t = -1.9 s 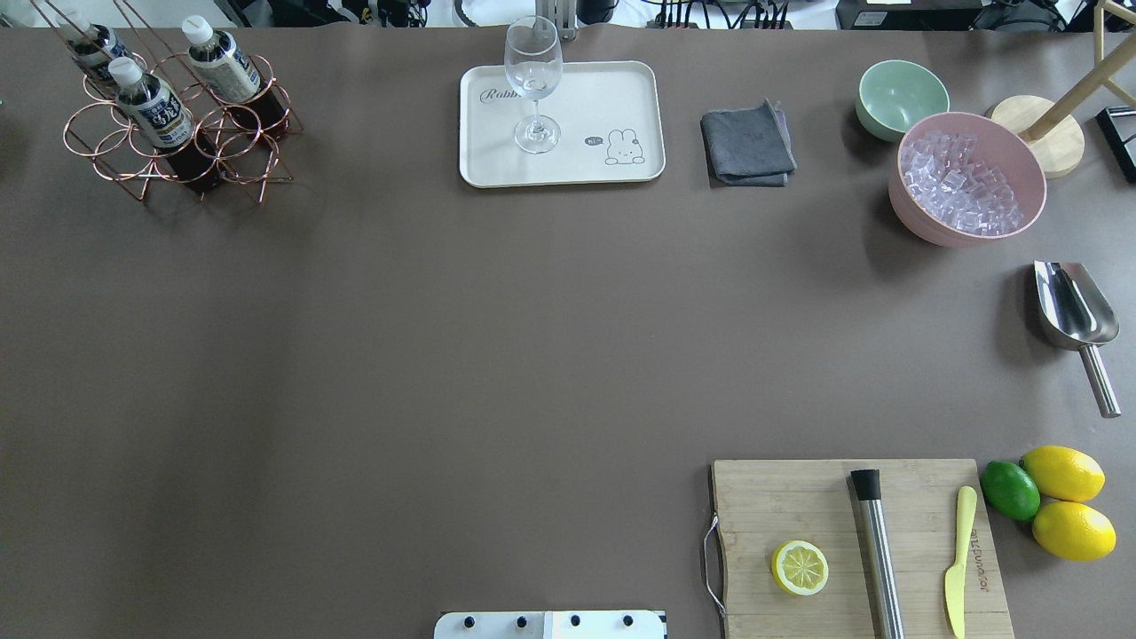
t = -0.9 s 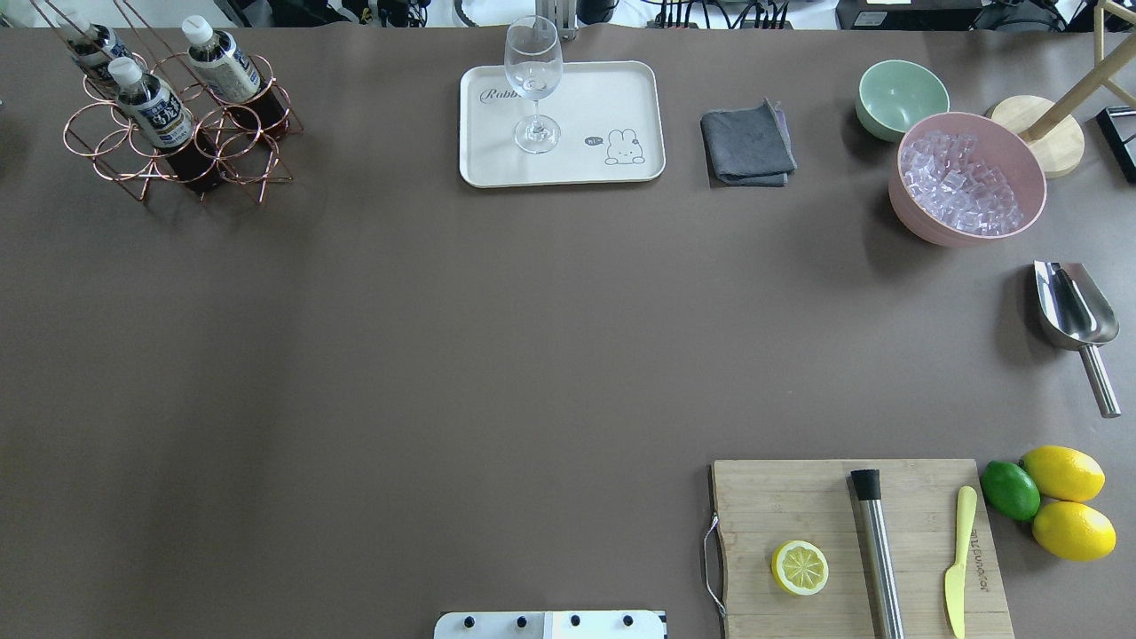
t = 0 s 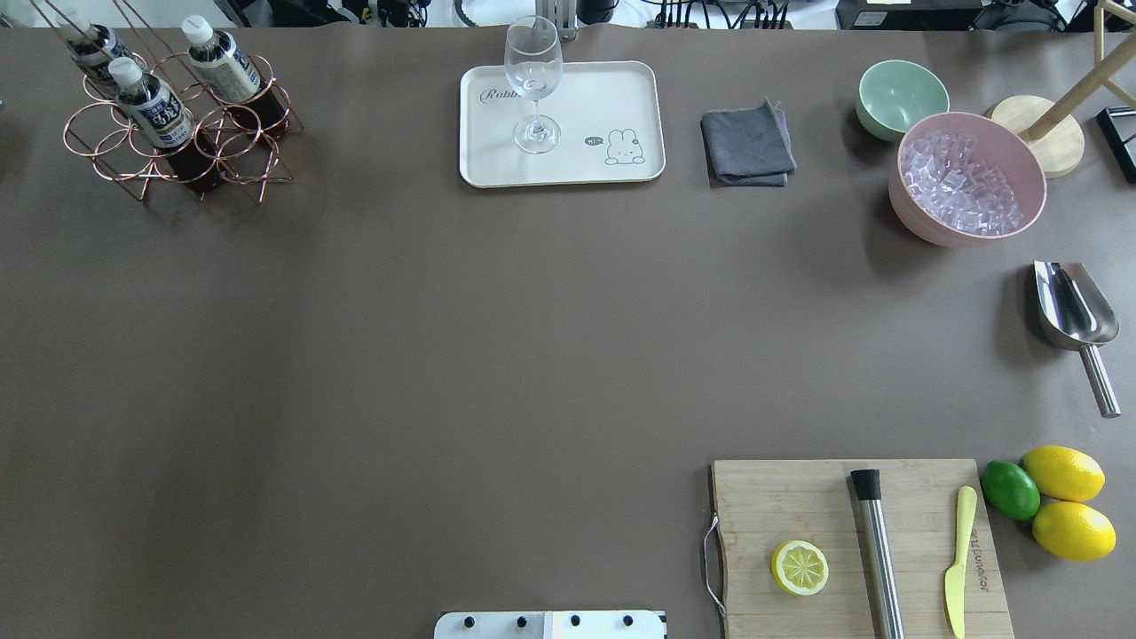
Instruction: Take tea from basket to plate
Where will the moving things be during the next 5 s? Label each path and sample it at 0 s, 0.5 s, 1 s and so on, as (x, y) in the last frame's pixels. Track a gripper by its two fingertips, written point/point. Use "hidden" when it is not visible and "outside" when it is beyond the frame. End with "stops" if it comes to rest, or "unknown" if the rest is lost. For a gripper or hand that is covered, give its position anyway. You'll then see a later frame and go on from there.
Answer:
copper wire basket: (172, 117) (172, 117) (172, 117) (172, 117) (172, 117) (172, 117) (172, 117) (172, 117) (170, 114) (148, 101) (126, 100)
white-capped tea bottle: (236, 82) (236, 82) (236, 82) (236, 82) (236, 82) (236, 82) (236, 82) (236, 82) (234, 77) (217, 63) (202, 59)
white-capped tea bottle: (167, 128) (167, 128) (167, 128) (167, 128) (167, 128) (167, 128) (167, 128) (167, 128) (166, 123) (141, 113) (115, 110)
white-capped tea bottle: (114, 78) (114, 78) (114, 78) (114, 78) (114, 78) (114, 78) (114, 78) (114, 78) (110, 73) (80, 55) (53, 48)
robot's left gripper: outside outside outside outside outside outside/(46, 11) outside/(70, 21) outside/(81, 24) outside/(81, 5) outside outside

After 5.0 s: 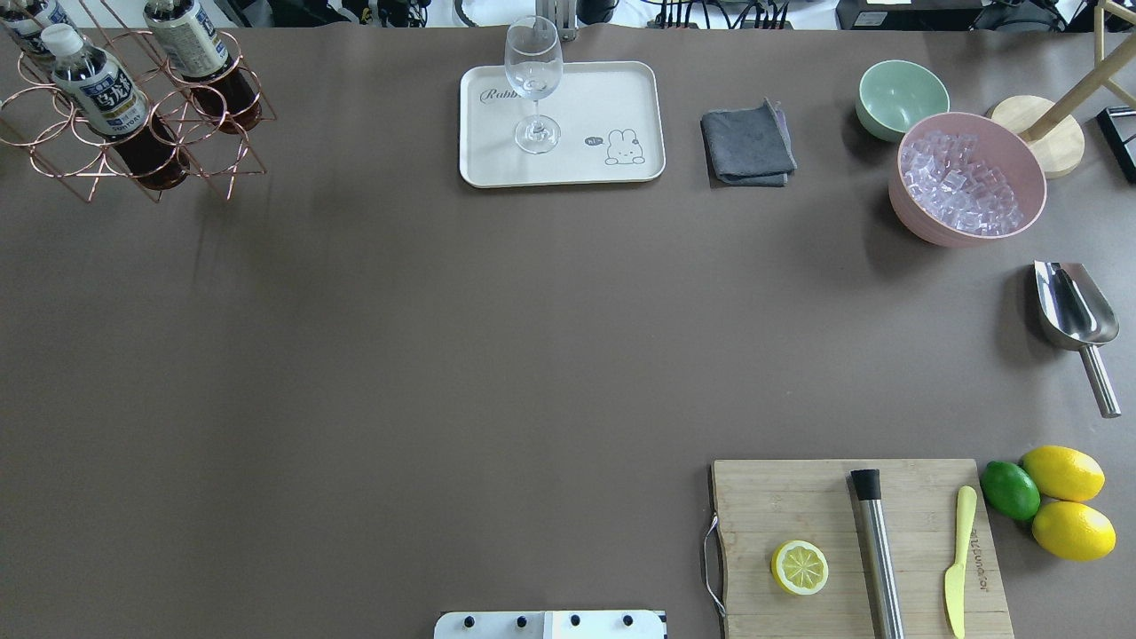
copper wire basket: (126, 99) (136, 140) (235, 225) (296, 249) (411, 306) (515, 358) (560, 380) stops
white-capped tea bottle: (202, 59) (215, 94) (311, 171) (371, 200) (484, 256) (584, 309) (627, 329) stops
white-capped tea bottle: (115, 110) (125, 150) (232, 242) (294, 271) (412, 329) (517, 385) (562, 408) (570, 412) stops
white-capped tea bottle: (53, 48) (62, 87) (157, 182) (218, 209) (334, 266) (436, 319) (475, 342) stops
robot's left gripper: outside outside/(1, 5) (144, 79)/(146, 101) (327, 164)/(328, 186) (465, 238)/(468, 260) (534, 288)/(537, 310) (557, 302)/(560, 324) (552, 305)/(556, 328) stops
robot's right gripper: outside outside outside outside (999, 199)/(1066, 214) (871, 197)/(938, 213) (796, 210)/(864, 229) (719, 242)/(792, 269) (663, 260)/(737, 299) (599, 262)/(673, 303) (597, 290)/(658, 323)

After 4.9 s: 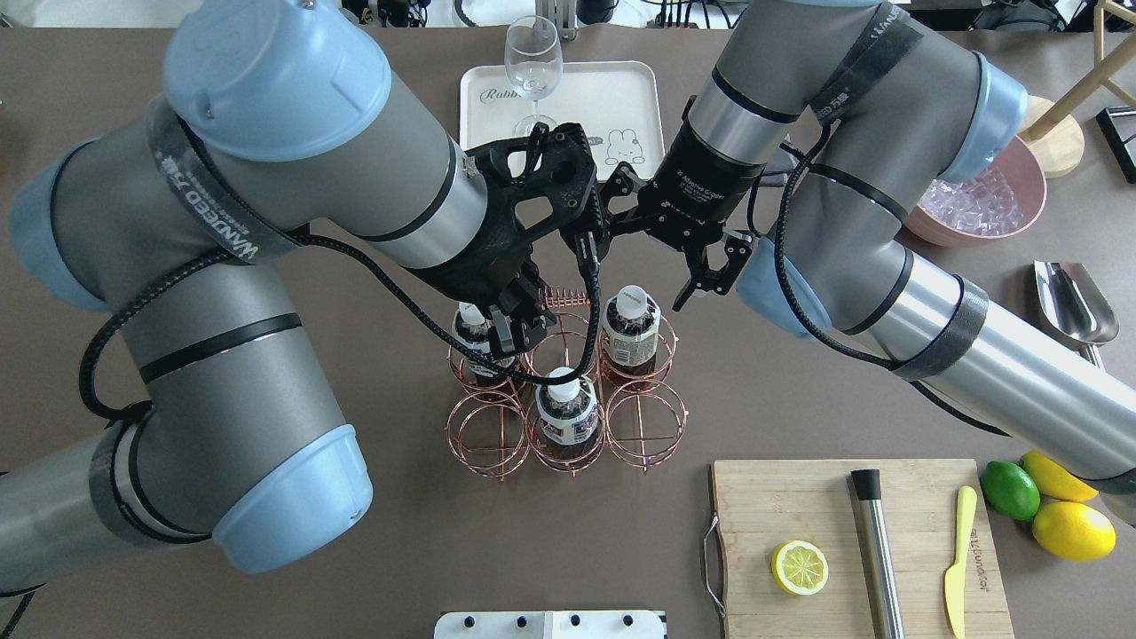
copper wire basket: (566, 387) (566, 387) (567, 385) (568, 383) (566, 383) (567, 382) (570, 369) (563, 356) (491, 319) (384, 264) (281, 230)
white-capped tea bottle: (630, 337) (630, 337) (639, 313) (648, 282) (650, 138) (631, 100) (633, 89) (633, 83) (623, 84) stops
white-capped tea bottle: (568, 417) (570, 417) (572, 415) (573, 412) (568, 415) (569, 414) (572, 400) (564, 387) (491, 347) (382, 289) (276, 254)
white-capped tea bottle: (479, 350) (479, 350) (478, 350) (476, 350) (476, 350) (477, 348) (485, 339) (479, 327) (404, 288) (298, 232) (194, 192)
robot's left gripper: (547, 307)/(550, 329) (547, 307)/(550, 329) (547, 307)/(551, 329) (548, 307)/(551, 330) (548, 307)/(551, 329) (546, 307)/(549, 329) (543, 299)/(547, 323) (520, 269)/(523, 293) (418, 208)/(422, 231) (292, 156)/(294, 179) (142, 105)/(143, 128)
robot's right gripper: (598, 279)/(667, 316) (606, 310)/(638, 327) (626, 288)/(656, 305) (679, 151)/(709, 175) (646, 71)/(675, 95) (636, 41)/(663, 58) (649, 35)/(675, 47) (629, 39)/(654, 47) (619, 44)/(646, 48) (592, 33)/(661, 42) (642, 52)/(714, 59)

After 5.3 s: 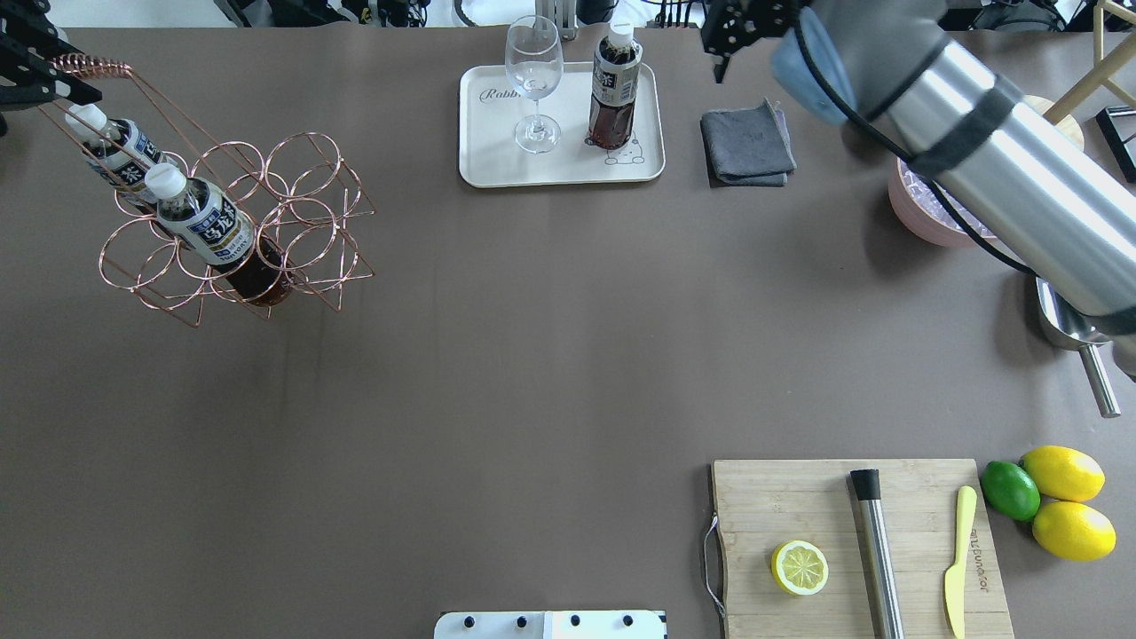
copper wire basket: (227, 211) (207, 180) (203, 159) (187, 116) (191, 103) stops
white-capped tea bottle: (220, 236) (197, 200) (194, 177) (177, 131) (180, 117) stops
white-capped tea bottle: (138, 170) (119, 131) (117, 110) (109, 73) (117, 64) stops
robot's left gripper: (103, 84)/(103, 107) (85, 50)/(85, 72) (86, 11)/(86, 32) outside outside outside outside outside outside/(67, 5) outside outside
robot's right gripper: (718, 81)/(791, 81) (979, 204)/(1052, 196) outside outside outside outside outside stops

